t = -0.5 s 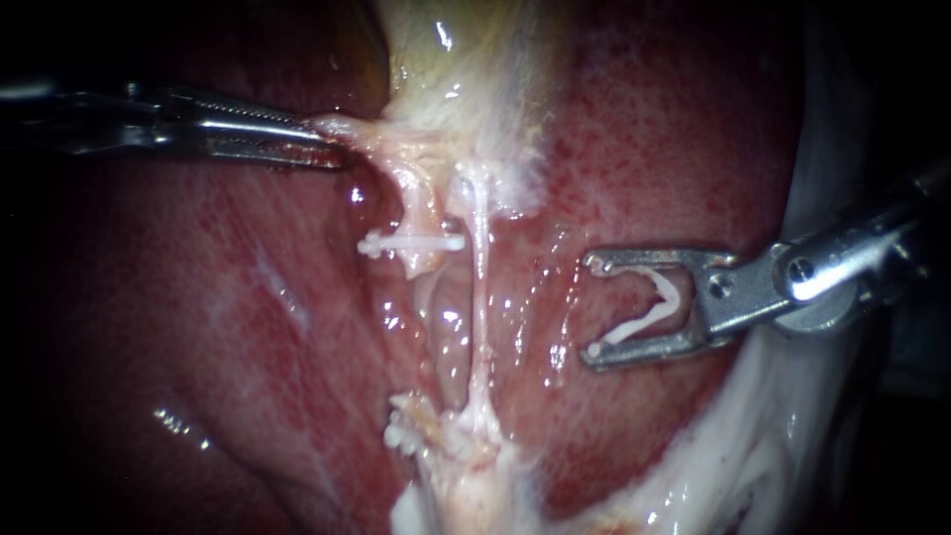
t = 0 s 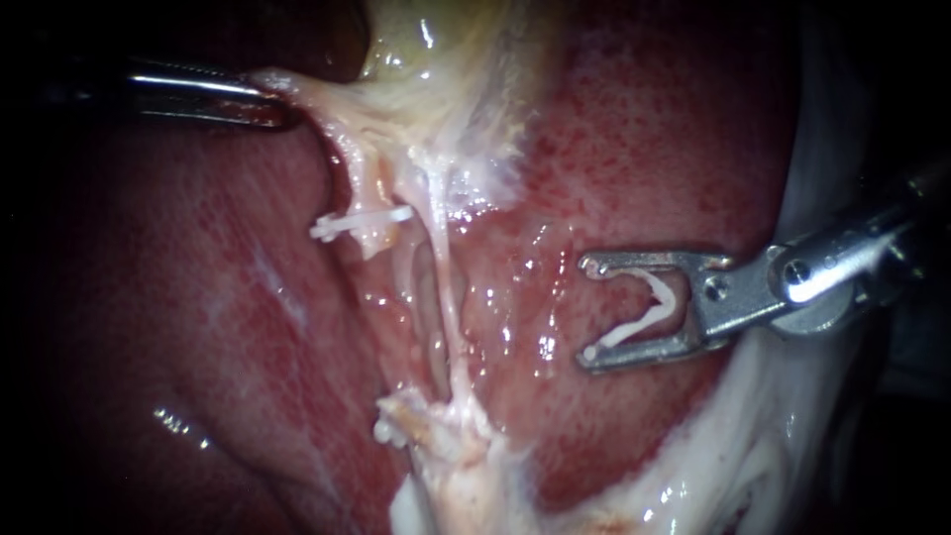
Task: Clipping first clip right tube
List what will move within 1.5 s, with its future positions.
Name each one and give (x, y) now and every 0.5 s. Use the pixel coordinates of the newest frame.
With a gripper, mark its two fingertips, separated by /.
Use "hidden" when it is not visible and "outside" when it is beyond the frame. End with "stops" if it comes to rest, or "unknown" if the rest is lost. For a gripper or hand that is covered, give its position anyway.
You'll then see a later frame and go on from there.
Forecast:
open white surgical clip: (633, 308) (562, 339) (496, 360) (468, 370)
right gripper: (582, 263)/(581, 360) (508, 296)/(505, 395) (452, 320)/(444, 412) (415, 338)/(418, 423)

